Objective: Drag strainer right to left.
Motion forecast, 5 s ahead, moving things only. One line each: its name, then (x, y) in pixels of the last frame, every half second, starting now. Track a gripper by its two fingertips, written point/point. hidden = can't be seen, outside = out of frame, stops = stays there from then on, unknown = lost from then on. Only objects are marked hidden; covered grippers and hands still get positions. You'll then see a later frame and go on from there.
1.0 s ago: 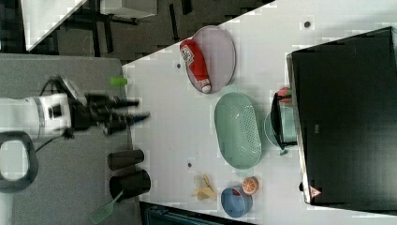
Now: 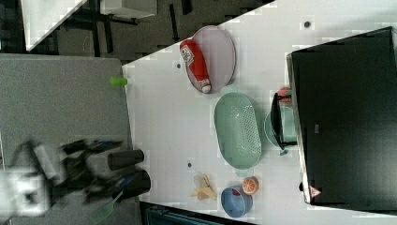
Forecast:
green oval strainer: (238, 131) (238, 131) (238, 131) (234, 131) (229, 132) (213, 134) (198, 135) (188, 142) (182, 140) (176, 140) (170, 141)
black robot gripper: (122, 144)/(136, 176) (212, 133)/(220, 158) (232, 121)/(236, 146) (231, 122)/(235, 146) (226, 124)/(229, 148) (212, 126)/(214, 149) (198, 127)/(199, 150) (188, 134)/(189, 155) (179, 130)/(181, 151) (174, 130)/(175, 151) (170, 131)/(171, 151)

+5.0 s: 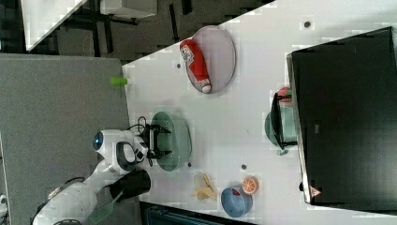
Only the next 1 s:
black robot gripper: (171, 132)/(172, 152) (156, 125)/(160, 145) (140, 118)/(149, 138)

